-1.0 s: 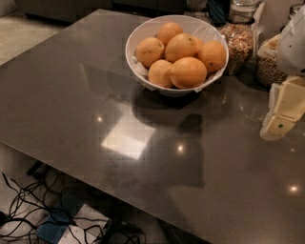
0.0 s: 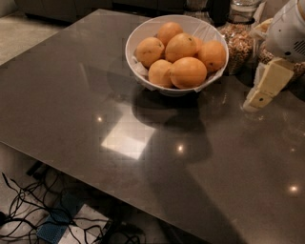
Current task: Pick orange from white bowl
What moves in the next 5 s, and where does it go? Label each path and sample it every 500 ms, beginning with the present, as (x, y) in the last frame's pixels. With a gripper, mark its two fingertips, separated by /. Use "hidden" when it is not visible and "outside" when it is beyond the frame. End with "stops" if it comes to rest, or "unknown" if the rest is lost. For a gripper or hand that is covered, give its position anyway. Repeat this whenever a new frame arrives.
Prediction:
robot gripper: (249, 108)/(252, 33) (242, 94)/(251, 26) (236, 80)/(250, 19) (230, 70)/(246, 15) (226, 67)/(235, 22) (221, 64)/(226, 28) (218, 65)/(223, 30) (215, 66)/(220, 32) (211, 67)/(215, 35) (209, 67)/(213, 37) (208, 68)/(211, 39)

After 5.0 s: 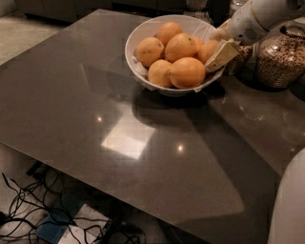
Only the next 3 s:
orange: (211, 55) (211, 55) (211, 55) (211, 55) (211, 55) (209, 46) (209, 27)
robot gripper: (208, 68)/(211, 39) (207, 68)/(210, 39) (206, 67)/(209, 40) (205, 67)/(208, 40) (204, 67)/(208, 40) (202, 57)/(205, 31) (201, 40)/(203, 13)

